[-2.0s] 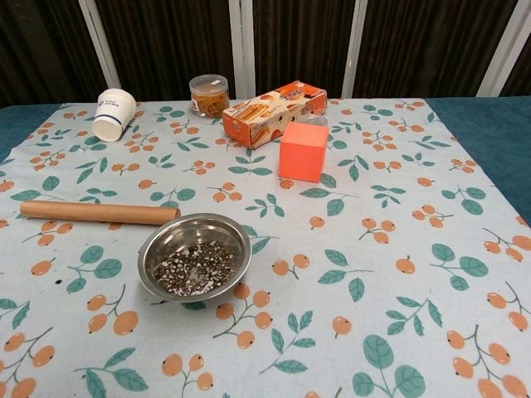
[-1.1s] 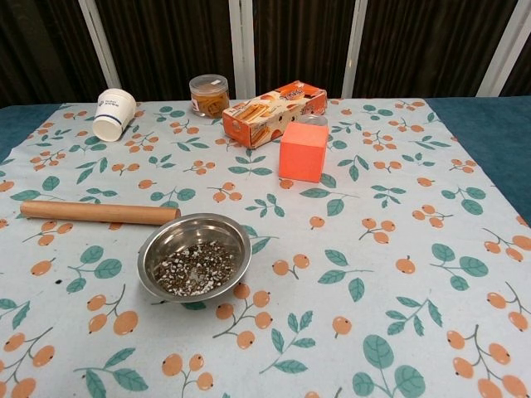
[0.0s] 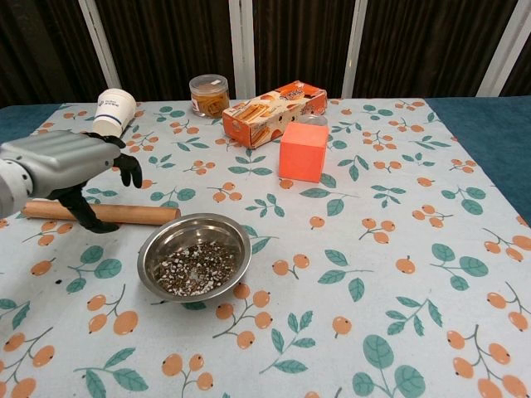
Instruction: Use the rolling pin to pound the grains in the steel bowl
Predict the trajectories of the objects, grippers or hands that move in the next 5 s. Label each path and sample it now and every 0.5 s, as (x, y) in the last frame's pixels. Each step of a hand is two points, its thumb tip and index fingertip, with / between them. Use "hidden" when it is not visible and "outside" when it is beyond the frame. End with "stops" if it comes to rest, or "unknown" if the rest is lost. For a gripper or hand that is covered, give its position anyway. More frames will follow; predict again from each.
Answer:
wooden rolling pin: (100, 212) (100, 212) (101, 213) (103, 214) (111, 205) (127, 171) (170, 135) (193, 138) (204, 142) (209, 139) (208, 156)
five-fingered robot hand: (116, 227)/(138, 185) (137, 227)/(150, 197) (152, 227)/(161, 205) (161, 227)/(167, 208) (172, 207)/(175, 186) (190, 159)/(193, 131) (217, 90)/(212, 62) (224, 74)/(215, 43) (225, 74)/(214, 40) (224, 75)/(214, 39) (219, 98)/(213, 62)

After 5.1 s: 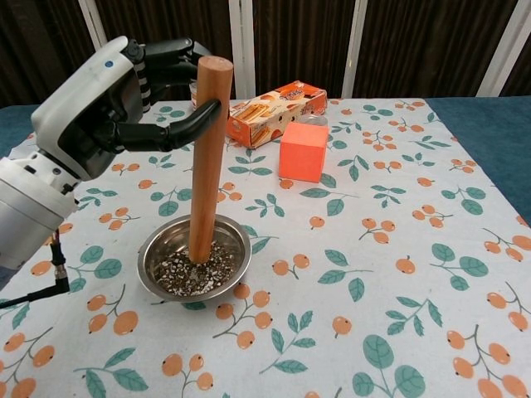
wooden rolling pin: (207, 159) (198, 187) (187, 190) (201, 166) (196, 180) (186, 180) (195, 162) (201, 174) (200, 160) (194, 138) (173, 125)
steel bowl with grains: (194, 257) (194, 258) (187, 258) (185, 258) (182, 257) (173, 255) stops
five-fingered robot hand: (218, 103)/(212, 66) (210, 137)/(211, 99) (202, 143)/(206, 106) (215, 114)/(212, 76) (214, 130)/(215, 94) (207, 135)/(209, 99) (213, 112)/(211, 75) (218, 126)/(217, 90) (215, 109)/(213, 69) (214, 83)/(210, 39) (203, 79)/(203, 38)

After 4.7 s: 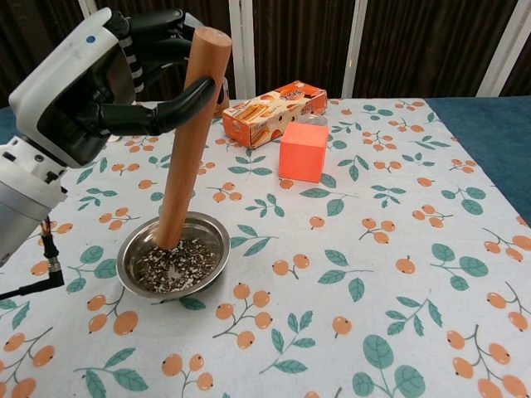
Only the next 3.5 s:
wooden rolling pin: (190, 137) (161, 117) (100, 137) (83, 173) (85, 193) (88, 196) (94, 198) (94, 198)
five-fingered robot hand: (212, 80)/(208, 36) (197, 79)/(200, 40) (154, 121)/(158, 92) (142, 168)/(147, 144) (141, 191)/(146, 167) (131, 188)/(145, 154) (89, 187)/(114, 116) (39, 192)/(65, 80)

